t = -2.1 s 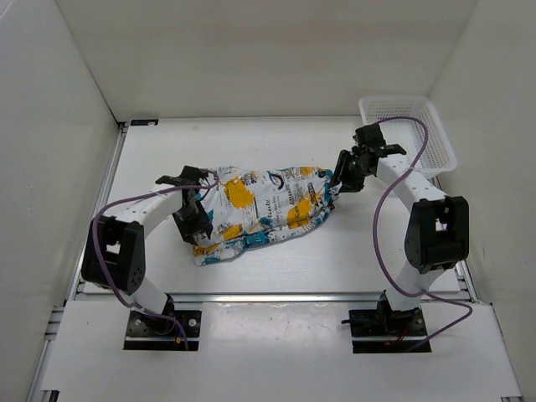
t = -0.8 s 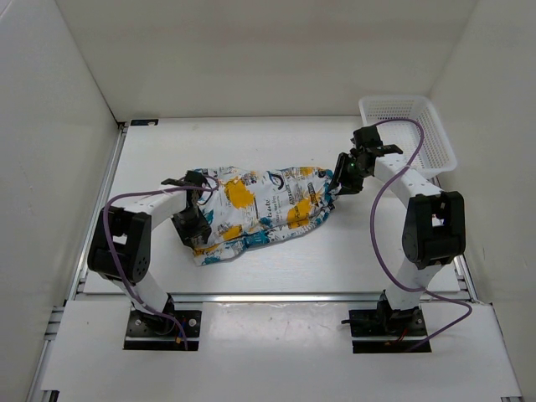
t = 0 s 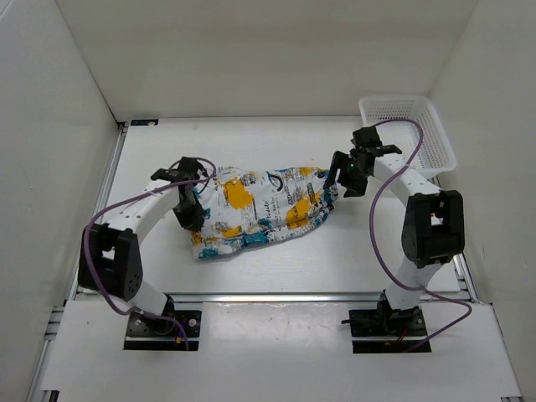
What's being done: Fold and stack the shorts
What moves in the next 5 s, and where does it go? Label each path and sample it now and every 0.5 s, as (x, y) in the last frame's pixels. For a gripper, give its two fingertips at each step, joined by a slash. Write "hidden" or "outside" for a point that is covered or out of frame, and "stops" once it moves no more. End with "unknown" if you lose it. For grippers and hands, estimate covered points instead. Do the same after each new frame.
white, teal and yellow printed shorts: (260, 209) (257, 207) (257, 208) (258, 209) (260, 211) (262, 212) (261, 214) (260, 206) (260, 200) (266, 198) (276, 194)
robot's left gripper: (198, 230)/(198, 230) (197, 220)/(197, 220) (198, 226)/(198, 226) (198, 217)/(198, 217) (188, 210)/(188, 210) (186, 252)/(208, 240) (213, 221)/(213, 221) (214, 210)/(214, 210) (208, 187)/(212, 186) (194, 199)/(196, 198) (197, 205)/(198, 205)
robot's right gripper: (325, 188)/(344, 195) (329, 198)/(329, 198) (331, 189)/(331, 189) (331, 181)/(331, 181) (338, 162)/(338, 162) (331, 195)/(353, 203) (333, 175)/(343, 178) (331, 205)/(331, 205) (325, 188)/(348, 196) (319, 207)/(326, 209) (330, 200)/(330, 200)

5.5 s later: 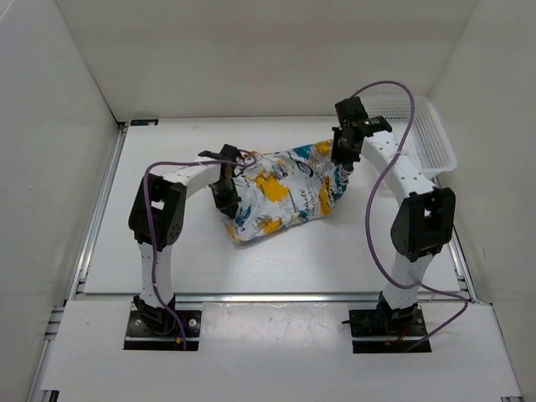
white, teal and yellow printed shorts: (285, 190) (268, 193) (246, 198) (234, 202) (232, 203) (232, 203) (233, 206) (232, 207) (222, 214) (211, 213) (210, 211)
robot's left gripper: (232, 217)/(233, 216) (230, 204)/(231, 203) (202, 200)/(203, 199) (184, 201)/(187, 199) (208, 207)/(224, 199) (236, 205)/(253, 198) (249, 205)/(265, 198) (250, 197)/(250, 197) (234, 208)/(234, 208) (190, 230)/(214, 219) (178, 216)/(201, 204)
robot's right gripper: (337, 164)/(337, 164) (304, 166)/(304, 166) (278, 169)/(278, 169) (242, 184)/(250, 182) (265, 180)/(283, 177) (277, 199)/(289, 197) (295, 198)/(307, 196) (300, 199)/(312, 198) (301, 200)/(314, 198) (290, 208)/(309, 206) (247, 229)/(264, 228)

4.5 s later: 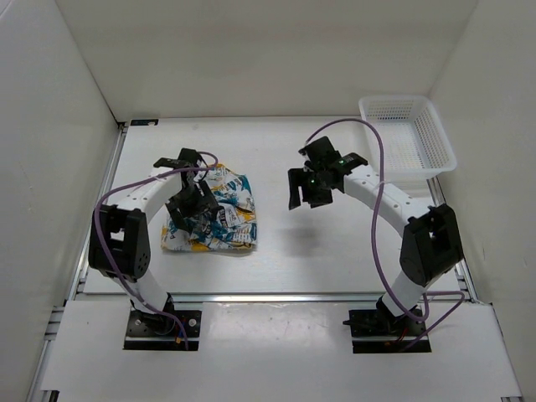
white, teal and yellow printed shorts: (211, 213) (210, 211) (231, 211) (249, 210) (249, 210) (249, 210) (247, 210) (237, 206) (229, 204) (217, 203) (211, 201)
robot's left gripper: (190, 230)/(214, 218) (178, 216)/(201, 204) (181, 211)/(205, 200) (230, 232)/(255, 226) (235, 227)/(259, 220) (236, 227)/(254, 220) (246, 223)/(246, 223) (246, 182)/(247, 182) (230, 182)/(231, 182) (213, 198)/(214, 197) (208, 191)/(209, 190)
robot's right gripper: (289, 208)/(309, 206) (247, 229)/(264, 228) (262, 228)/(262, 228) (284, 222)/(302, 222) (285, 222)/(306, 222) (286, 220)/(306, 220) (287, 220)/(308, 220) (298, 205)/(322, 206) (278, 206)/(297, 210) (253, 206)/(266, 209) (240, 212)/(253, 215)

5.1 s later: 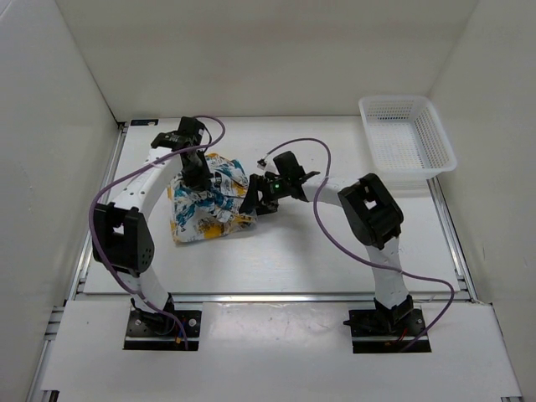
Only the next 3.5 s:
white, teal and yellow printed shorts: (210, 200) (212, 198) (228, 195) (223, 193) stops
robot's left gripper: (207, 190)/(208, 189) (205, 190)/(206, 189) (217, 186)/(218, 186) (208, 184)/(209, 184) (191, 192)/(207, 186) (209, 181)/(209, 181) (195, 176)/(216, 170) (156, 158)/(185, 146)
robot's right gripper: (239, 211)/(250, 214) (247, 210)/(247, 210) (262, 209)/(262, 209) (262, 213)/(285, 213) (279, 208)/(301, 207) (297, 201)/(302, 201) (307, 192)/(336, 193) (348, 176)/(381, 182)

